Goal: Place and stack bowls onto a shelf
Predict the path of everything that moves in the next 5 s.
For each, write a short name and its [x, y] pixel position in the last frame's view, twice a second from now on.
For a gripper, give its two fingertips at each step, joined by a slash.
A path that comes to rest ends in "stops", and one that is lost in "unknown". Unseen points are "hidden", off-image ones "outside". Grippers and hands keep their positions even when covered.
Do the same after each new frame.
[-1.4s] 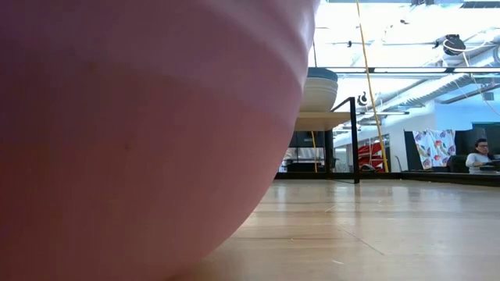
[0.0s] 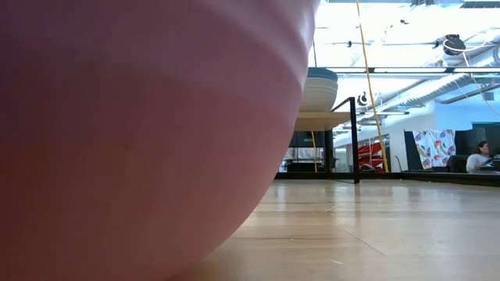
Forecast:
robot's left gripper: [120, 143]/[119, 143] [113, 128]/[113, 128] [132, 54]/[132, 54] [161, 7]/[162, 6] [204, 14]/[204, 13] [210, 36]/[210, 35] [213, 45]/[214, 42] [213, 47]/[213, 43] [210, 46]/[211, 43] [209, 36]/[209, 33] [215, 48]/[215, 45]

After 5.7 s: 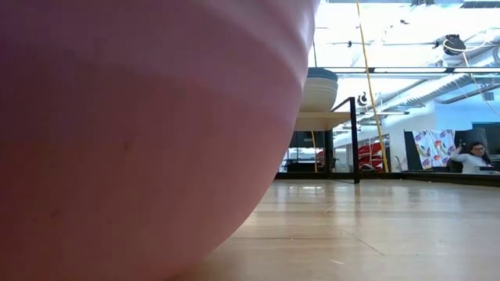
pink bowl: [145, 125] [145, 125] [145, 125] [145, 125] [145, 125] [145, 125] [145, 125] [150, 122] [189, 111] [225, 93] [255, 71]
robot's left gripper: [185, 20]/[183, 15] outside [123, 3]/outside [107, 21]/[102, 11] [91, 18]/[80, 5] [79, 7]/outside [71, 1]/outside outside outside outside [89, 1]/outside
robot's right gripper: outside outside outside outside outside outside/[219, 8] outside/[207, 26] [210, 62]/[215, 83] [197, 86]/[197, 88] [250, 34]/[250, 34] [293, 28]/[293, 28]

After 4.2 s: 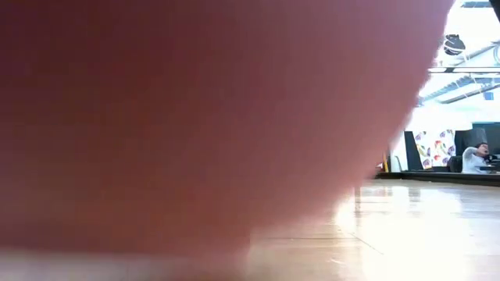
pink bowl: [207, 105] [237, 84] [267, 63] [293, 48] [302, 60] [310, 71] [310, 77] [307, 82] [305, 83] [305, 81] [305, 79]
robot's left gripper: outside outside [98, 6]/outside [117, 17]/[117, 7] [125, 22]/[126, 14] [127, 27]/[129, 19] stops
robot's right gripper: [208, 75]/[208, 76] [274, 28]/[274, 28] [299, 33]/[299, 33] [301, 46]/[301, 46] [313, 58]/[313, 58] [315, 69]/[315, 69] [311, 81]/[312, 81] [305, 78]/[306, 79] [293, 48]/[296, 48] [292, 80]/[294, 77] [303, 26]/[303, 23]

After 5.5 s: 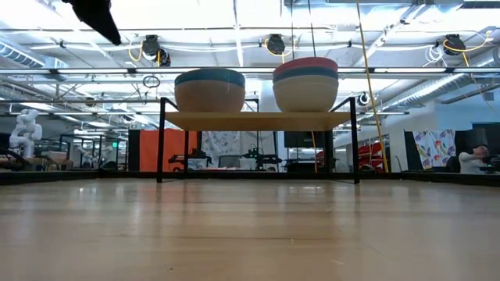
robot's left gripper: [128, 26]/[127, 18] [183, 12]/outside outside outside outside outside outside outside outside [254, 27]/[261, 16] [199, 8]/[204, 2]
robot's right gripper: outside outside outside outside outside outside outside outside outside outside [462, 56]/[462, 56]

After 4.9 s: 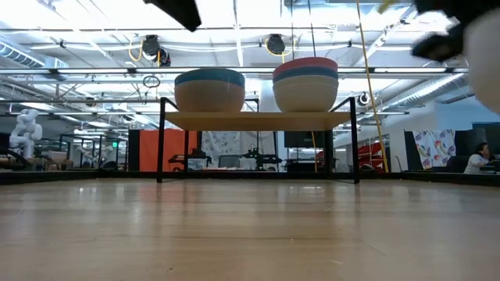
white bowl: [492, 62] [405, 25] [336, 4] [309, 13] [304, 32] [303, 49] [303, 65] [302, 69] [302, 69] [302, 70] [302, 66]
robot's left gripper: [207, 9]/[212, 2] [175, 6]/[180, 1] stops
robot's right gripper: [496, 73]/[496, 73] [375, 7]/[375, 7] outside [307, 11]/[307, 11] [309, 39]/[309, 39] [309, 59]/[309, 59] [303, 57]/[304, 57] [303, 29]/[303, 29] [292, 19]/[295, 18] [287, 62]/[290, 59] [285, 73]/[287, 71]

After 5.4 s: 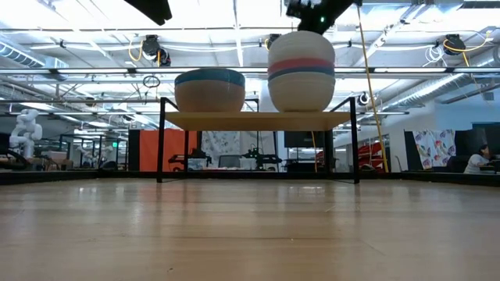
pink bowl: [301, 79] [299, 78] [298, 77] [297, 78] [295, 79] [293, 80] [291, 82] stops
white bowl: [302, 59] [301, 60] [300, 62] [298, 62] [296, 63] [295, 64] [293, 65] stops
cream ribbed bowl: [302, 91] [299, 91] [298, 91] [297, 92] [295, 92] [293, 93] [291, 94] stops
blue bowl: [302, 85] [299, 85] [298, 84] [297, 85] [295, 86] [293, 87] [291, 88] stops
robot's right gripper: [288, 60]/[290, 57] [291, 25]/[292, 27] [330, 9]/[324, 16] [318, 71]/[313, 75] [324, 6]/[318, 12] [311, 24]/[310, 24] [307, 38]/[306, 40] [302, 30]/[302, 30] [314, 26]/[314, 26] [312, 45]/[312, 45] [314, 45]/[313, 46]

